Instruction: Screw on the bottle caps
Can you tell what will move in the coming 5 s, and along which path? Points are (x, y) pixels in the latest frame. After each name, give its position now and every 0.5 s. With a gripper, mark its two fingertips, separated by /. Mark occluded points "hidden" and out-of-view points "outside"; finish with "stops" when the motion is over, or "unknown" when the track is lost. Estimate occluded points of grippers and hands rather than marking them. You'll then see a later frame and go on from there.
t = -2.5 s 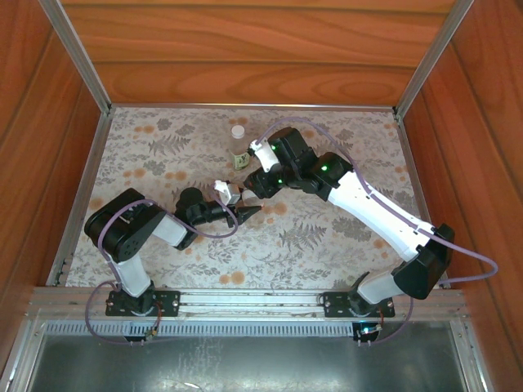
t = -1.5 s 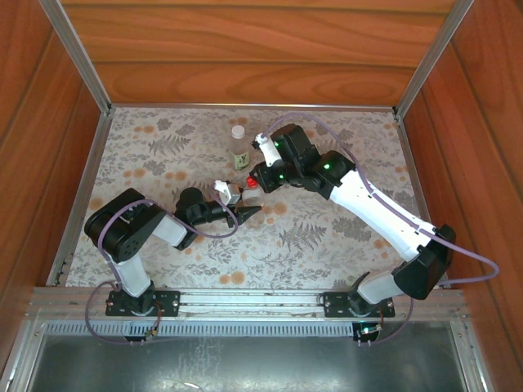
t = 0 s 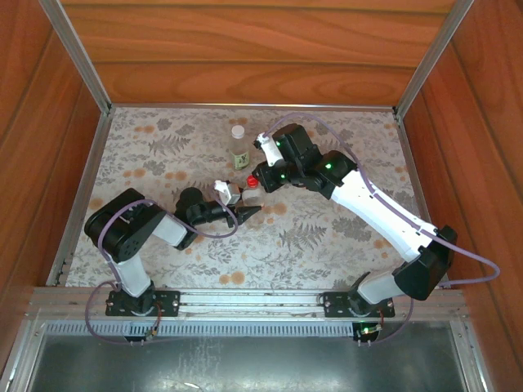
robot's right gripper: (254, 175)/(259, 172) (255, 174)/(257, 173) (253, 177)/(267, 169) (257, 197)/(260, 168) (252, 195)/(248, 173) (252, 194)/(249, 179) (252, 194)/(250, 182) (252, 192)/(251, 183) (253, 193)/(252, 182) (251, 194)/(252, 180) (253, 199)/(256, 176)

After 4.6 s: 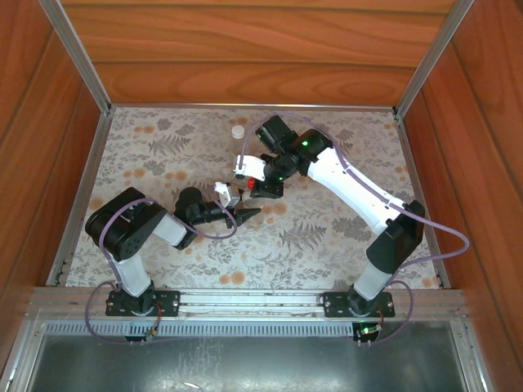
robot's right gripper: (253, 196)/(254, 183) (255, 200)/(258, 176) (257, 184)/(263, 166) (252, 169)/(260, 165) (252, 173)/(259, 169) (251, 176)/(257, 173) (251, 178)/(256, 175) (251, 178)/(255, 176) (253, 181)/(257, 179) (254, 181)/(258, 179) (252, 177)/(256, 176)

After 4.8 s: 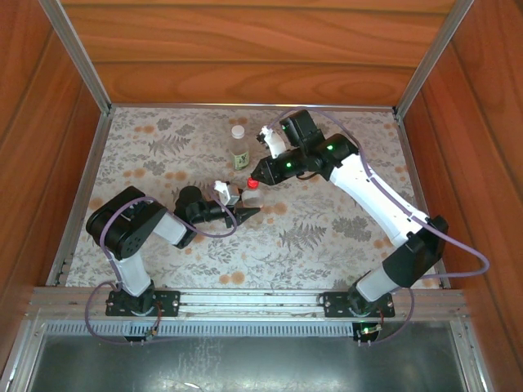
robot's right gripper: (252, 178)/(257, 176) (251, 177)/(256, 175) (252, 177)/(257, 175) (253, 179)/(259, 176) (253, 179)/(259, 177) (253, 180)/(261, 176) (251, 187)/(262, 168) (249, 189)/(248, 169) (250, 189)/(249, 175) stops

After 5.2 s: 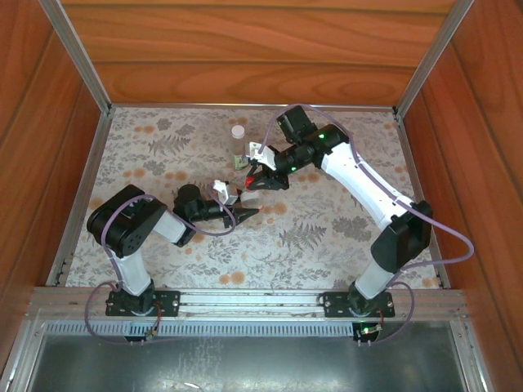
red bottle cap: (251, 181) (251, 178) (252, 174) hidden hidden (250, 172) (234, 163) (219, 147) (214, 131) stops
clear bottle with orange label: (250, 197) (250, 194) (253, 189) (254, 187) (253, 187) (250, 187) (250, 191) stops
robot's left gripper: (254, 197)/(257, 211) (253, 195)/(257, 208) (253, 189)/(260, 201) (251, 184)/(261, 195) (252, 185)/(261, 196) (251, 186)/(260, 197) (254, 195)/(258, 208) (253, 195)/(258, 209) (243, 198)/(254, 220) (202, 175)/(225, 191) (176, 143)/(203, 147)
robot's right gripper: (250, 188)/(249, 179) (250, 185)/(251, 175) (248, 179)/(254, 171) (249, 173)/(257, 168) (251, 178)/(263, 171) (249, 187)/(265, 171) (258, 177)/(263, 160) (258, 170)/(266, 152) (271, 164)/(286, 147) (277, 164)/(296, 147) (276, 169)/(294, 153)

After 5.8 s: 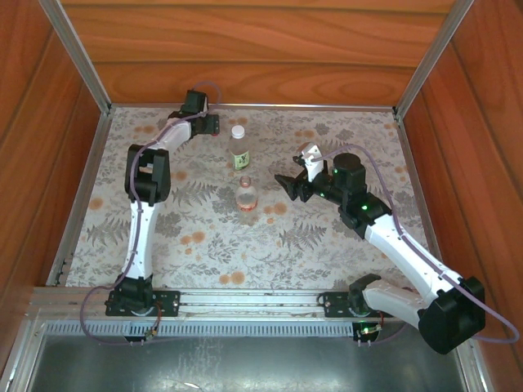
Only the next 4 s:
robot's left gripper: (195, 124)/(217, 125) (204, 125)/(223, 128) (209, 129)/(223, 132) (212, 129)/(221, 131) (212, 129)/(219, 131) (211, 135)/(219, 137) (209, 154)/(217, 156) (204, 181)/(212, 183) (203, 186)/(212, 188)
robot's right gripper: (276, 176)/(293, 160) (274, 177)/(291, 161) (274, 178)/(290, 162) (273, 179)/(289, 163) (273, 179)/(289, 163) (273, 179)/(289, 163) (275, 179)/(292, 163) (275, 180)/(292, 164) (279, 187)/(296, 171)

